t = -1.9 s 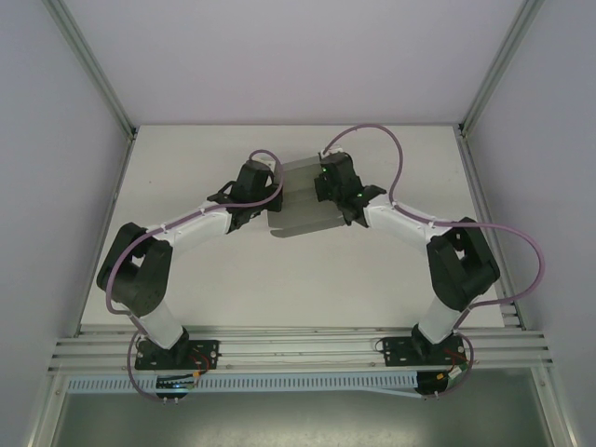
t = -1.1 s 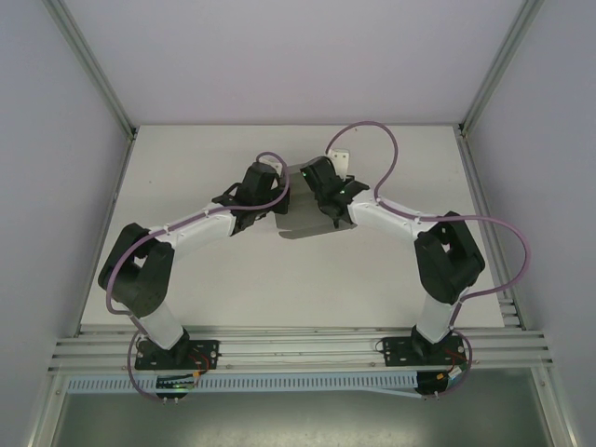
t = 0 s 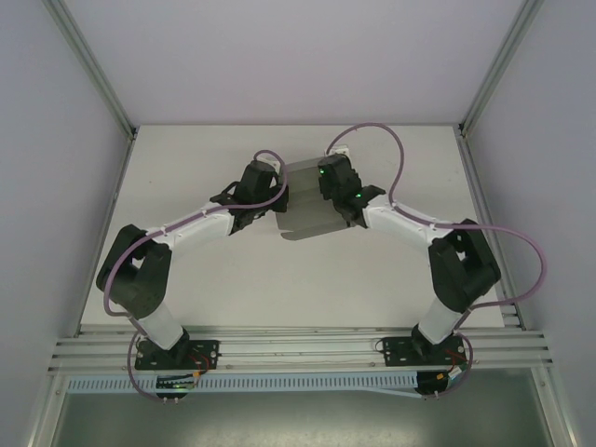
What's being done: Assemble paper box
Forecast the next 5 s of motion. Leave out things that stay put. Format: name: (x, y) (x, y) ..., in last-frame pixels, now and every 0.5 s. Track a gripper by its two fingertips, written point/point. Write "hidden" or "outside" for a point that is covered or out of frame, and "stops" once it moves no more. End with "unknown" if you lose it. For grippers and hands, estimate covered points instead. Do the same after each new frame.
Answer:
grey paper box: (313, 197) (307, 202) (309, 200) (310, 205) (312, 203) (320, 199) (326, 195) (328, 196) (321, 198) (308, 198) (308, 200)
robot's left gripper: (283, 186)/(284, 186) (279, 186)/(280, 186) (285, 178)/(286, 178) (289, 183)/(291, 183) (288, 183)/(290, 183) (288, 183)/(289, 183) (293, 181)/(294, 181) (298, 182)/(300, 182) (287, 184)/(289, 184) (280, 182)/(281, 182) (279, 184)/(280, 184)
robot's right gripper: (334, 173)/(340, 172) (322, 190)/(348, 179) (350, 172)/(384, 168) (337, 190)/(358, 183) (332, 185)/(340, 182) (340, 172)/(342, 171) (348, 169)/(350, 169) (356, 172)/(357, 172) (338, 173)/(347, 173) (325, 171)/(356, 165) (326, 182)/(347, 178)

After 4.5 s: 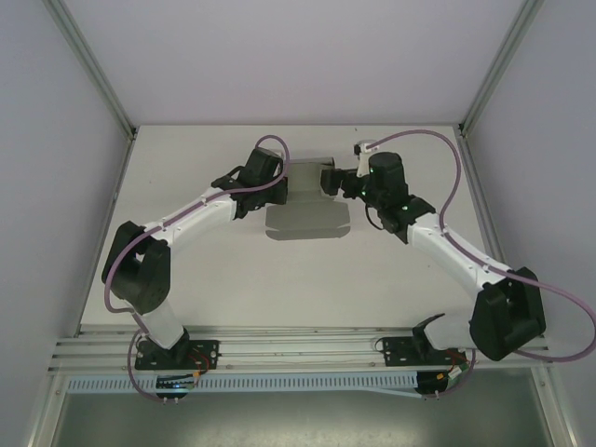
grey paper box: (308, 198) (308, 200) (313, 197) (316, 190) (322, 190) (326, 191) (320, 193) (314, 195) (310, 219) (295, 240) (294, 240)
robot's left gripper: (280, 182)/(281, 182) (279, 184)/(280, 184) (280, 184)/(281, 184) (282, 179)/(283, 179) (289, 178)/(290, 178) (292, 179)/(294, 179) (280, 180)/(281, 180) (283, 179)/(285, 179) (304, 190)/(305, 191) (293, 215)/(293, 216) (285, 219)/(288, 226)
robot's right gripper: (325, 170)/(356, 165) (326, 183)/(347, 178) (332, 174)/(333, 174) (335, 165)/(335, 165) (346, 168)/(347, 169) (348, 169)/(349, 169) (326, 166)/(343, 163) (319, 169)/(347, 161) (369, 172)/(404, 175) (380, 192)/(415, 196) (379, 197)/(414, 200)

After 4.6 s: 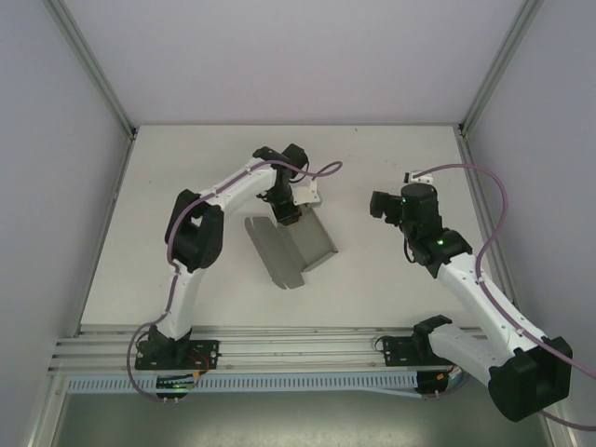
grey paper box: (292, 244) (295, 238) (299, 233) (299, 231) (297, 228) (298, 221) (306, 208) (316, 200) stops
robot's left gripper: (292, 218)/(292, 219) (285, 219)/(288, 228) (292, 206)/(299, 224) (294, 196)/(299, 208) (293, 208)/(296, 213) (292, 204)/(292, 205) (301, 176)/(301, 176) (304, 165)/(304, 166) (297, 161)/(297, 161) (295, 162)/(295, 163) (294, 165)/(294, 165)
robot's right gripper: (380, 193)/(416, 197) (379, 197)/(414, 200) (370, 203)/(404, 204) (368, 205)/(402, 205) (367, 207)/(400, 207) (367, 207)/(401, 206) (364, 201)/(397, 201) (347, 189)/(364, 193) (351, 181)/(351, 181) (347, 183)/(347, 183) (328, 178)/(352, 185)

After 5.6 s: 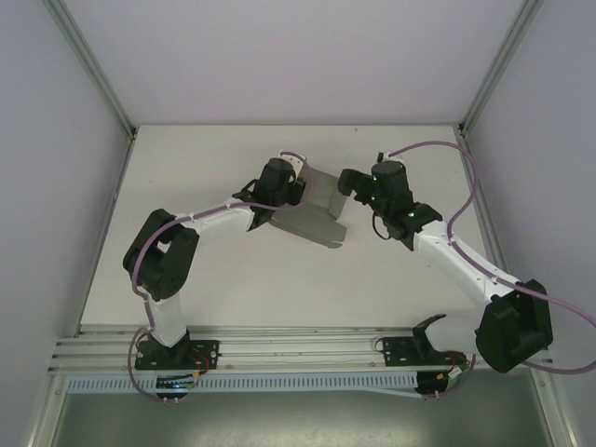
grey paper box: (312, 204) (311, 224) (310, 227) (305, 233) (305, 230) (304, 228) (304, 227) (304, 228) (304, 229) (307, 232) (312, 235)
robot's left gripper: (297, 174)/(297, 174) (302, 192)/(302, 192) (301, 196)/(302, 197) (300, 198)/(303, 200) (301, 198)/(302, 198) (298, 182)/(299, 183) (302, 183)/(302, 183) (302, 185)/(303, 185) (302, 184)/(304, 186) (299, 182)/(308, 188) (309, 194)/(311, 195)
robot's right gripper: (347, 173)/(378, 181) (334, 170)/(364, 174) (309, 187)/(337, 185) (307, 196)/(334, 194) (315, 193)/(344, 192) (328, 194)/(360, 188) (323, 196)/(346, 184) (316, 206)/(331, 199) (320, 202)/(327, 198) (326, 201)/(335, 196) (326, 211)/(334, 202)

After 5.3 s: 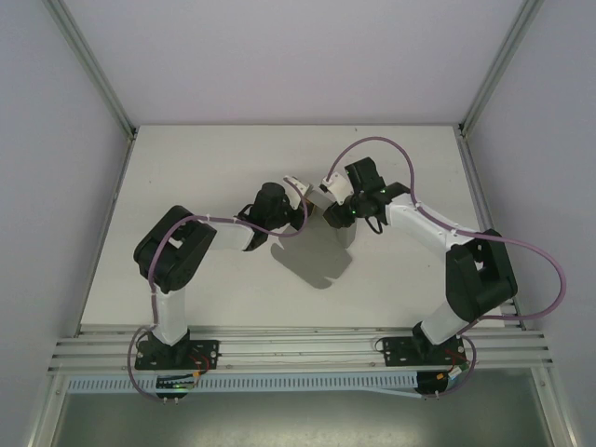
grey paper box: (315, 237) (314, 236) (314, 234) (314, 232) (312, 230) (315, 228) (315, 221) (316, 223) (319, 219) (336, 211) (331, 210)
robot's left gripper: (311, 198)/(313, 199) (309, 198)/(310, 198) (309, 197)/(309, 198) (309, 196)/(310, 197) (308, 201)/(309, 202) (307, 201)/(308, 202) (304, 201)/(305, 201) (300, 205)/(302, 205) (298, 204)/(300, 204) (307, 198)/(309, 198) (304, 201)/(305, 201)
robot's right gripper: (327, 213)/(335, 204) (322, 214)/(337, 202) (322, 192)/(349, 182) (319, 199)/(344, 193) (317, 199)/(341, 194) (321, 194)/(349, 189) (345, 204)/(372, 200) (343, 213)/(359, 209) (342, 207)/(347, 206) (360, 195)/(361, 196) (353, 196)/(354, 196)

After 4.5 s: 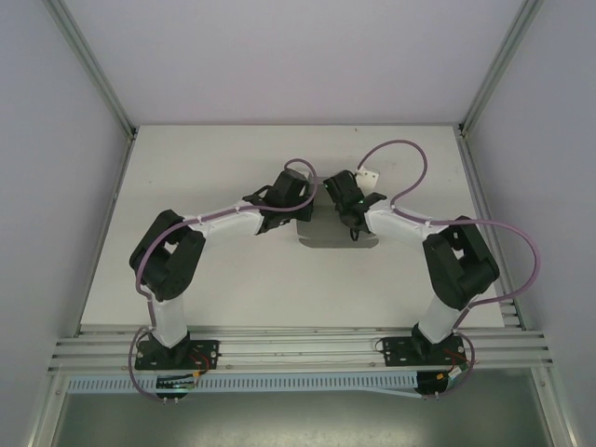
grey paper box: (336, 211) (331, 210) (326, 210) (325, 209) (325, 207) (323, 206) (321, 205) (320, 205) (323, 206) (319, 204) (316, 202)
robot's left gripper: (307, 198)/(308, 198) (304, 201)/(305, 201) (300, 195)/(301, 195) (302, 193)/(303, 193) (302, 192)/(303, 192) (298, 185)/(299, 185) (292, 186)/(293, 186) (284, 186)/(306, 186) (284, 182)/(307, 183) (292, 180)/(302, 182) (298, 178)/(299, 178)
robot's right gripper: (359, 195)/(361, 195) (353, 196)/(354, 196) (336, 177)/(360, 175) (342, 199)/(361, 198) (351, 186)/(360, 187) (350, 189)/(351, 189) stops

